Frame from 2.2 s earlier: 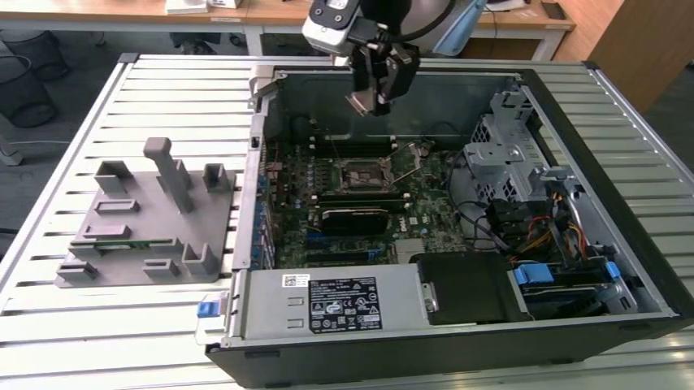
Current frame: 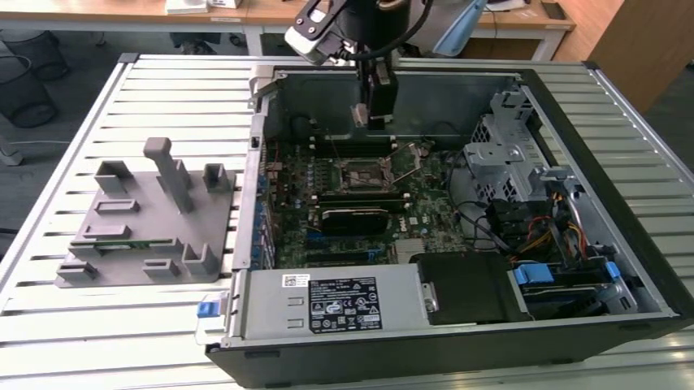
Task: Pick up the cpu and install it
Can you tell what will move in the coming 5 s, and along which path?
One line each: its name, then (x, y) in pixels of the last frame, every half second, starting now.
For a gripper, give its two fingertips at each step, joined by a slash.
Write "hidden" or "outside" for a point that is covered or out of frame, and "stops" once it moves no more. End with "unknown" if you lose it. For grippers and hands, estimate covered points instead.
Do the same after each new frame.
square silver CPU: (368, 114) (368, 113) (366, 116) (365, 120) (367, 125) (367, 127) (367, 129) (367, 132) (367, 135) (367, 138) (367, 142)
gripper: (375, 132)/(369, 110) (374, 131)/(368, 109) (371, 136)/(367, 115) (370, 138)/(366, 117) (371, 141)/(367, 121) (371, 145)/(367, 124) (371, 146)/(367, 126) (371, 148)/(367, 128) (370, 151)/(367, 130) (370, 154)/(366, 134) (369, 158)/(366, 138)

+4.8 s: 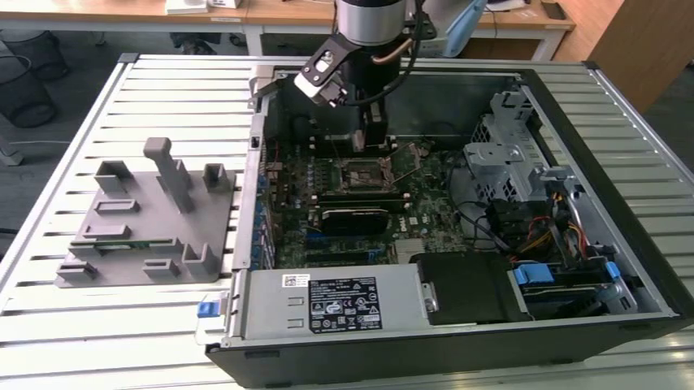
square silver CPU: (367, 140) (366, 145) (365, 147) (364, 149) (364, 151) (364, 153) (364, 155) (364, 157) (364, 160) stops
gripper: (370, 157)/(366, 136) (369, 161)/(366, 140) (369, 163)/(365, 143) (368, 166)/(365, 146) (368, 170)/(364, 150) (368, 171)/(364, 151) (368, 172)/(364, 152) (367, 173)/(364, 153) (367, 174)/(364, 154) stops

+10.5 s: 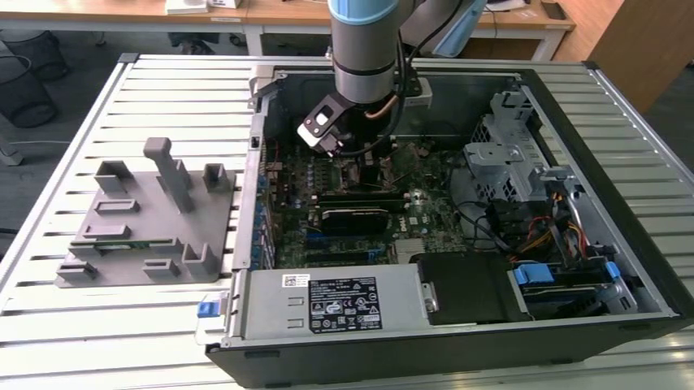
gripper: (365, 190)/(362, 167) (365, 190)/(362, 167) (365, 189)/(362, 166) (365, 189)/(362, 166) (365, 188)/(362, 165) (366, 186)/(362, 163) (365, 181)/(363, 166) (364, 175)/(363, 170) (363, 171)/(363, 171) stops

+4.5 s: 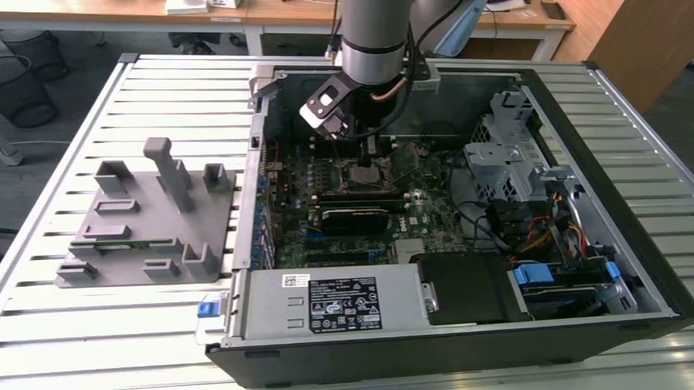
gripper: (363, 169)/(363, 168) (363, 167)/(363, 167) (363, 164)/(363, 164) (364, 159)/(364, 159) (365, 151)/(365, 151) (365, 151)/(365, 151) (368, 156)/(368, 155) (382, 154)/(381, 154) (388, 151)/(388, 150) (394, 152)/(394, 151) (397, 153)/(397, 152)

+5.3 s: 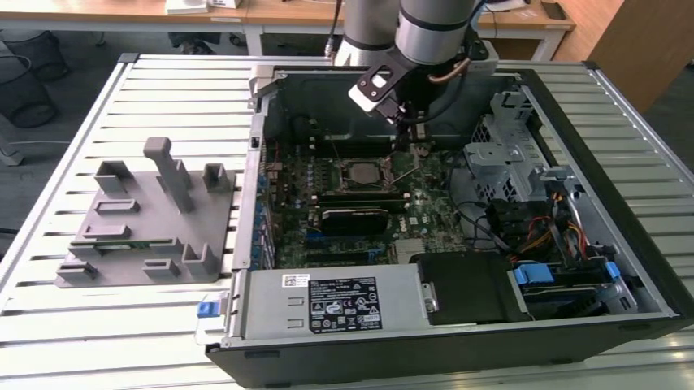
gripper: (400, 153)/(400, 153) (404, 153)/(404, 153) (410, 153)/(410, 152) (413, 153)/(413, 152) (415, 153)/(415, 152) (418, 152)/(418, 152) (421, 152)/(421, 152) stops

